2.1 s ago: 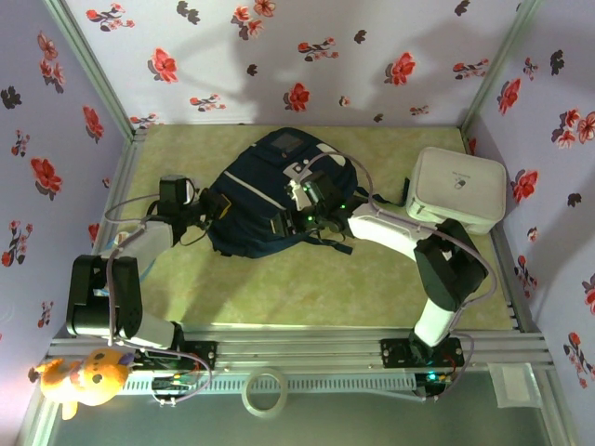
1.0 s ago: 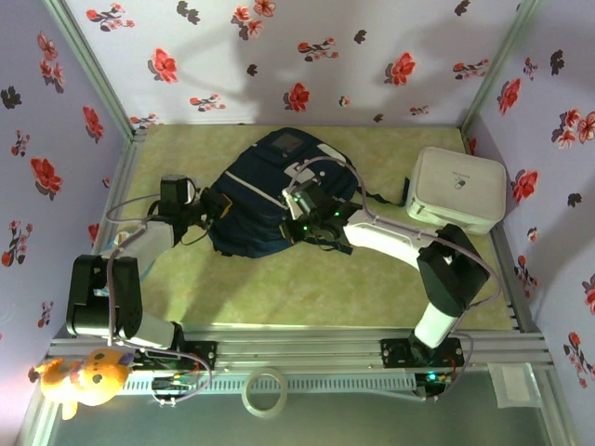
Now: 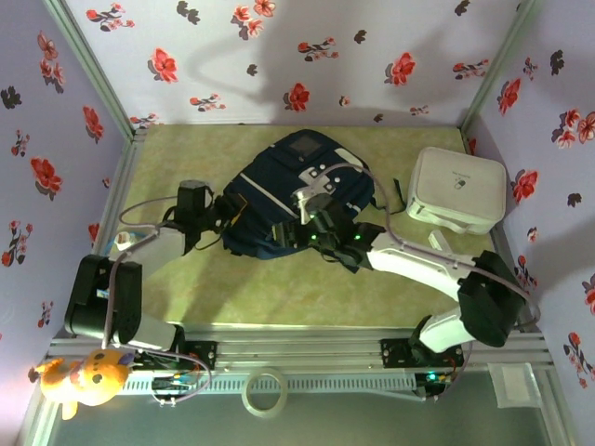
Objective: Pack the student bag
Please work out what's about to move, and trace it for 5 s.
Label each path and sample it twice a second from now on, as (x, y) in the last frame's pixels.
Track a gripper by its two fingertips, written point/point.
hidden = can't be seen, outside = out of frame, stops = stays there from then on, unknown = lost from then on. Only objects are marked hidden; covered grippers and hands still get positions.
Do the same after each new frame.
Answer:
left gripper: (245, 203)/(245, 205) (253, 210)/(252, 216) (277, 224)/(274, 237) (279, 231)/(276, 242) (276, 231)/(273, 242) (274, 232)/(272, 242) (276, 234)/(274, 241) (278, 236)/(276, 241) (270, 231)/(268, 235) (274, 228)/(272, 232) (288, 228)/(286, 232)
right gripper: (272, 229)/(276, 242) (293, 207)/(290, 219) (298, 201)/(294, 213) (298, 202)/(293, 213) (296, 201)/(291, 212) (299, 207)/(295, 213) (299, 209)/(297, 214) (299, 209)/(297, 215) (303, 209)/(300, 215) (313, 208)/(310, 213) (325, 205)/(323, 210)

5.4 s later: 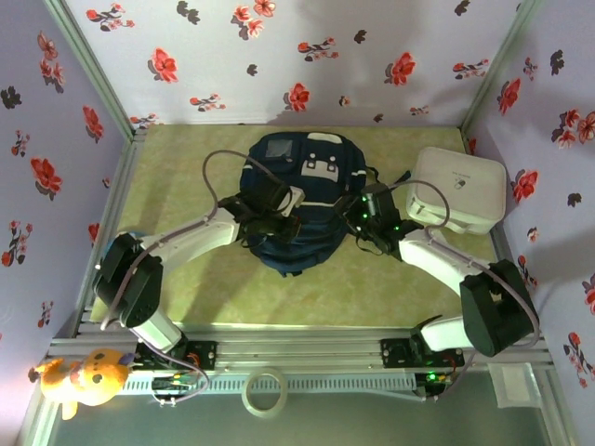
navy blue backpack: (302, 197) (304, 198) (304, 198) (305, 198) (306, 198) (307, 198) (319, 194) (319, 194) (320, 193) (306, 192) (294, 191)
left gripper: (298, 228)/(297, 231) (310, 229)/(308, 232) (308, 229)/(306, 232) (294, 225)/(293, 229) (281, 222)/(279, 226) (268, 219)/(266, 223) (302, 223)/(300, 227) (302, 225)/(300, 229) (296, 221)/(294, 225) (275, 215)/(274, 221) (255, 207)/(254, 215)
right gripper: (336, 203)/(334, 208) (334, 211)/(332, 215) (334, 210)/(332, 214) (336, 208)/(334, 211) (339, 205)/(337, 209) (341, 203)/(339, 206) (349, 207)/(347, 211) (342, 205)/(340, 209) (345, 206)/(343, 210) (326, 201)/(324, 208) (320, 195)/(317, 205)

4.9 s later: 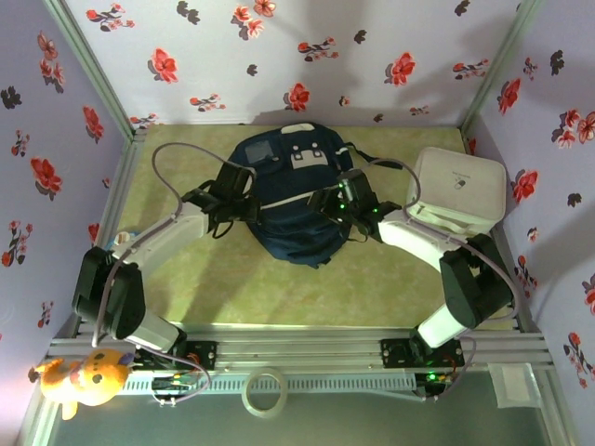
small white stapler: hidden hidden hidden (441, 248) (437, 248) (427, 242) (421, 241) (416, 239) (409, 237) (397, 234) (391, 231)
left gripper: (258, 211)/(258, 217) (243, 197)/(242, 209) (239, 199)/(239, 212) (240, 199)/(240, 212) (240, 199)/(240, 212) (241, 199)/(241, 212) (244, 199)/(244, 213) (248, 200)/(247, 213) (260, 203)/(258, 217) (305, 218)/(297, 230) (319, 221)/(307, 230)
right gripper: (311, 197)/(309, 206) (359, 196)/(355, 207) (412, 225)/(411, 236) (423, 229)/(444, 248) (414, 232)/(444, 261) (411, 233)/(442, 261) (409, 231)/(433, 254) (407, 230)/(423, 247) (403, 228)/(413, 240) (392, 225)/(401, 237) (388, 222)/(397, 234)

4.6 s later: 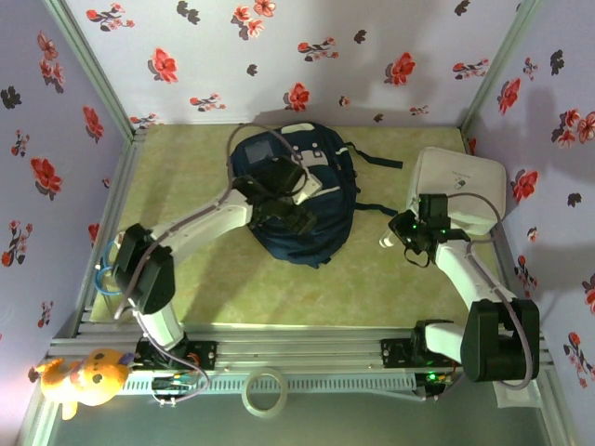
small white stapler: (394, 233) (391, 231) (391, 229) (387, 227) (366, 218) (338, 206) (324, 196) hidden hidden hidden hidden
left gripper: (314, 221)/(305, 233) (318, 220)/(306, 229) (316, 213)/(304, 220) (311, 209)/(306, 212) (310, 203)/(306, 206) (309, 197)/(305, 199) (307, 191)/(303, 194) (308, 189)/(302, 196) (295, 186)/(289, 201) (271, 186)/(270, 201) (266, 190)/(266, 202)
right gripper: (390, 224)/(399, 236) (388, 222)/(397, 234) (388, 220)/(397, 232) (384, 218)/(393, 230) (364, 211)/(372, 222) (338, 200)/(343, 211) (321, 187)/(327, 199) (326, 186)/(335, 202) (342, 197)/(352, 214) (336, 205)/(345, 218) (331, 206)/(338, 218)

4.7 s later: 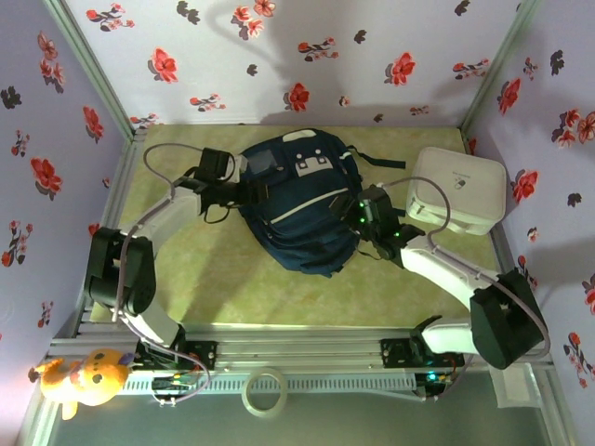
navy blue backpack: (300, 199) (300, 199) (298, 196) (294, 188) (301, 186) (308, 186) (309, 185) stops
left gripper: (268, 188)/(267, 202) (266, 191)/(265, 202) (264, 195)/(263, 200) (262, 193)/(261, 197) (281, 197)/(280, 201) (298, 199)/(297, 203) (302, 199)/(301, 203) (303, 199)/(303, 203) stops
right gripper: (331, 206)/(339, 218) (330, 206)/(337, 217) (329, 200)/(332, 209) (327, 181)/(326, 191) (321, 199)/(319, 210) (315, 216)/(312, 226) (310, 215)/(307, 221) (314, 218)/(311, 223) (318, 220)/(316, 225) (323, 223)/(321, 227) (327, 226)/(327, 231)

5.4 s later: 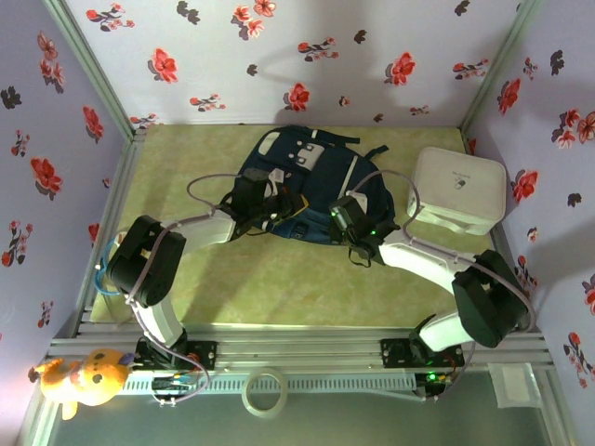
navy blue backpack: (313, 188) (311, 186) (308, 184) (305, 182) (283, 178) (283, 178) (283, 178) (283, 178) (265, 184) stops
left gripper: (307, 203)/(306, 206) (295, 198)/(294, 202) (284, 193)/(282, 197) (272, 188)/(271, 192) (271, 195)/(270, 199) (271, 201)/(270, 203) (272, 202)/(271, 204) (249, 192)/(248, 196) (229, 197)/(228, 201) (228, 203)/(227, 207) (230, 208)/(229, 211)
right gripper: (331, 229)/(331, 233) (328, 227)/(328, 231) (324, 225)/(325, 229) (321, 223)/(322, 228) (284, 220)/(286, 225) (284, 218)/(286, 224) (300, 216)/(301, 222) (297, 216)/(297, 222) (252, 219)/(254, 223) (246, 220)/(249, 226) (263, 224)/(266, 232)

